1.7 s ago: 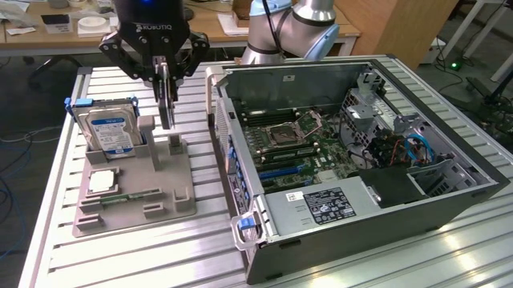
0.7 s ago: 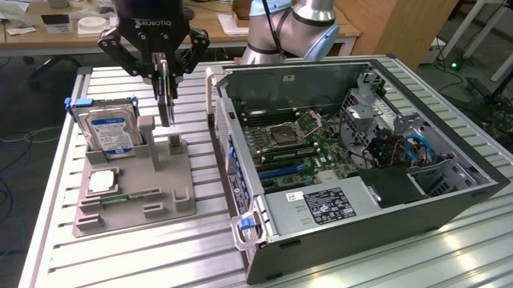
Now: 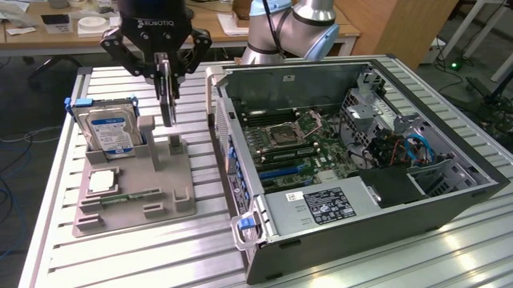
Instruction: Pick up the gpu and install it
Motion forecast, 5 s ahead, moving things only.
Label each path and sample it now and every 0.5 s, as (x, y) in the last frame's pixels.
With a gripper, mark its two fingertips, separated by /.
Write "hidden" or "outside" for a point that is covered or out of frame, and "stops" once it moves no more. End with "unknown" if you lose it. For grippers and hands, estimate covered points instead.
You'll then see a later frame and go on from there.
graphics card: (168, 87) (171, 87) (174, 87) (178, 87) (183, 86) (187, 86) (190, 86) (193, 86) (197, 85) (200, 85) (203, 85)
gripper: (175, 96)/(162, 97) (177, 97)/(165, 98) (182, 97)/(169, 97) (186, 96)/(173, 97) (189, 96)/(177, 97) (193, 96)/(181, 96) (196, 95)/(184, 96) (199, 95)/(187, 96) (202, 95)/(190, 95) (205, 95)/(193, 95) (208, 94)/(196, 95)

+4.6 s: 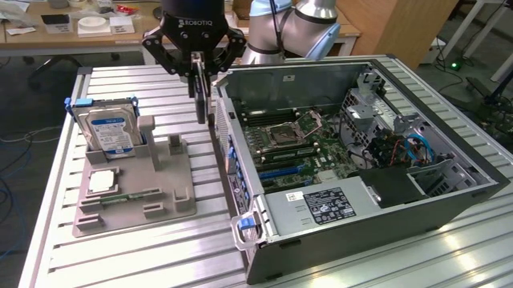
graphics card: (200, 85) (204, 85) (207, 84) (210, 84) (214, 84) (218, 83) (222, 83) (227, 83) (231, 83) (237, 82) (241, 82)
gripper: (206, 95)/(193, 95) (209, 94)/(197, 95) (212, 94)/(200, 95) (215, 94)/(203, 94) (218, 93)/(206, 94) (222, 93)/(210, 94) (226, 93)/(215, 93) (230, 92)/(219, 93) (235, 92)/(223, 93) (239, 92)/(228, 92) (243, 91)/(232, 92)

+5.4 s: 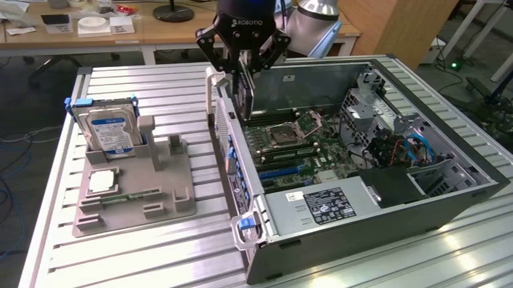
graphics card: (244, 82) (249, 82) (253, 82) (257, 82) (262, 82) (265, 81) (269, 81) (272, 81) (275, 81) (279, 81) (282, 80)
gripper: (246, 91)/(235, 92) (250, 91)/(239, 91) (254, 90)/(243, 91) (258, 90)/(247, 91) (262, 90)/(251, 90) (265, 90)/(254, 90) (269, 89)/(258, 90) (271, 89)/(261, 90) (275, 89)/(264, 90) (279, 89)/(268, 89) (282, 89)/(272, 89)

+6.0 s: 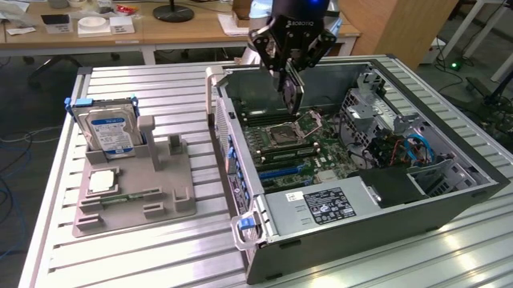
graphics card: (289, 80) (293, 80) (296, 80) (300, 80) (303, 79) (306, 79) (310, 79) (314, 79) (317, 78) (320, 78) (322, 78)
gripper: (288, 88)/(278, 89) (291, 88)/(281, 88) (294, 87)/(284, 88) (297, 87)/(287, 88) (300, 87)/(291, 88) (304, 87)/(294, 87) (307, 86)/(298, 87) (313, 86)/(303, 87) (315, 86)/(306, 87) (319, 86)/(310, 86) (322, 86)/(313, 86)

